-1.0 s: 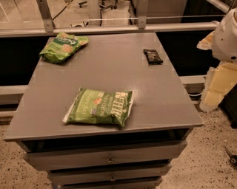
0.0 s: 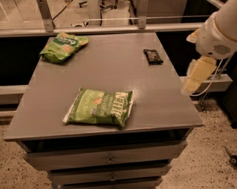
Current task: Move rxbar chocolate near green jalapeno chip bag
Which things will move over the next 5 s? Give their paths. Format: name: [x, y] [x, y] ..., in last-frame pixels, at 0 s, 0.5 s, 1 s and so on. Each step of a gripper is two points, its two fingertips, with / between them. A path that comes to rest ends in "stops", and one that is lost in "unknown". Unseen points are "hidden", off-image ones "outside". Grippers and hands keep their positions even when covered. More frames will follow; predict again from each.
black rxbar chocolate bar: [153, 57] [153, 57] [153, 57] [153, 57] [153, 57] [153, 57] [151, 58] [147, 60] [144, 61] [136, 52] [128, 42]
robot gripper with yellow fingers: [184, 92]/[187, 39] [167, 82]/[176, 38] [154, 75]/[169, 41] [147, 71]/[164, 44] [143, 70]/[158, 48] [143, 70]/[157, 51] [143, 68]/[152, 54] [143, 66]/[148, 57] [143, 65]/[146, 59] [138, 57]/[139, 49] [132, 48]/[133, 38]

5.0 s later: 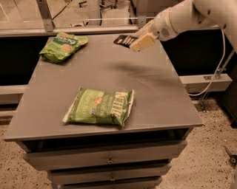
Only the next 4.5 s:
black rxbar chocolate bar: [128, 42] [126, 43] [126, 51] [126, 65] [127, 79] [129, 87] [131, 91] [132, 93] stops
robot gripper with yellow fingers: [132, 48]/[133, 38] [130, 49]/[131, 38] [130, 58]/[131, 46] [132, 71]/[131, 58] [133, 85]/[131, 70] [136, 93]/[133, 78] [137, 96]/[134, 79] [141, 100]/[136, 74] [151, 109]/[141, 63] [162, 99]/[154, 50]

